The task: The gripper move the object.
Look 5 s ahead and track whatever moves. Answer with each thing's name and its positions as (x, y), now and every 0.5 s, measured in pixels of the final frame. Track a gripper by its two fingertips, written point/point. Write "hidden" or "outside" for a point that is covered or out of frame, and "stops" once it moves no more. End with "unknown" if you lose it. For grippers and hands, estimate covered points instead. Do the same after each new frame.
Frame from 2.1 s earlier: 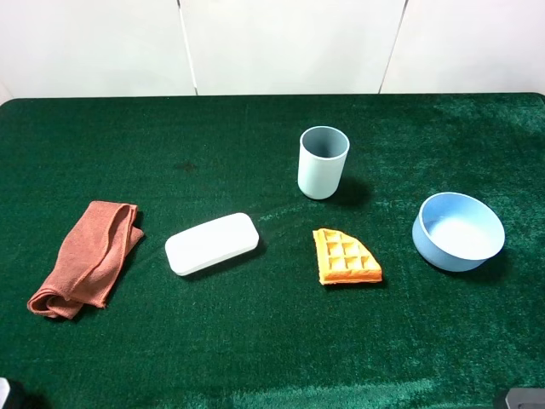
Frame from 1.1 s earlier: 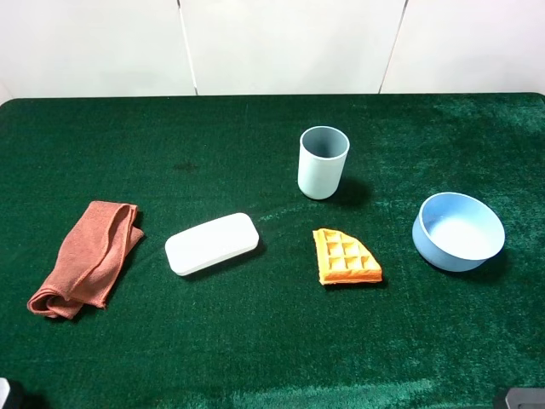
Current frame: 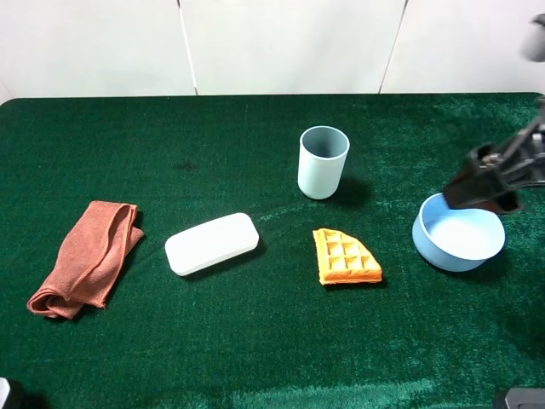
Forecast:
black robot gripper: (446, 201)/(497, 177) (370, 220)/(423, 194) (318, 242)/(374, 213) (294, 254)/(352, 223) (305, 258)/(362, 227) (309, 253)/(366, 225) (312, 260)/(367, 232) (314, 266)/(369, 237) (315, 270)/(370, 241) (320, 268)/(367, 243) (328, 265)/(360, 245)

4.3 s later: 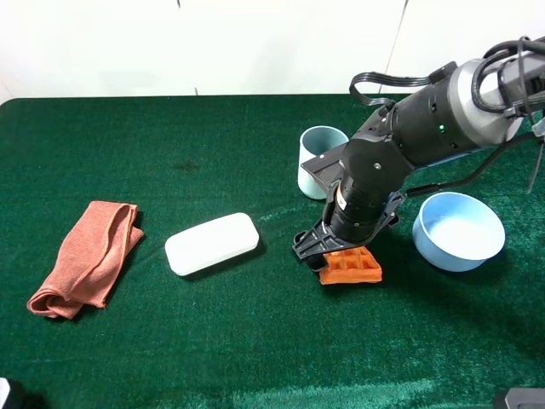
orange waffle wedge: (345, 258) (352, 256) (351, 256) (351, 254) (357, 245) (378, 212) (414, 158) (450, 125) (445, 141) (440, 156) (437, 160)
black robot gripper: (315, 270)/(370, 241) (328, 265)/(360, 245) (327, 264)/(359, 245) (327, 263)/(359, 244) (331, 253)/(365, 234) (347, 219)/(385, 200) (376, 169)/(420, 147) (412, 134)/(455, 115) (411, 148)/(450, 131) (411, 162)/(445, 148) (409, 166)/(442, 151)

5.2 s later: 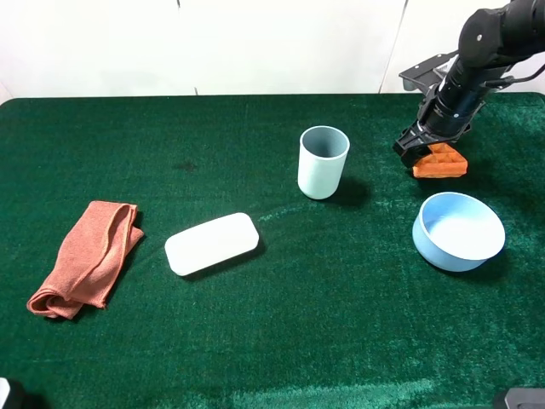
orange waffle wedge: (437, 160) (438, 161) (438, 162) (430, 165) stops
black robot gripper: (409, 166)/(442, 152) (410, 167)/(443, 153) (410, 168)/(444, 153) (402, 170)/(447, 150) (399, 170)/(448, 149) (399, 168)/(446, 148) (405, 151)/(455, 132) (418, 138)/(474, 119) (458, 149)/(521, 132) (500, 198)/(543, 180) (528, 244)/(543, 225)

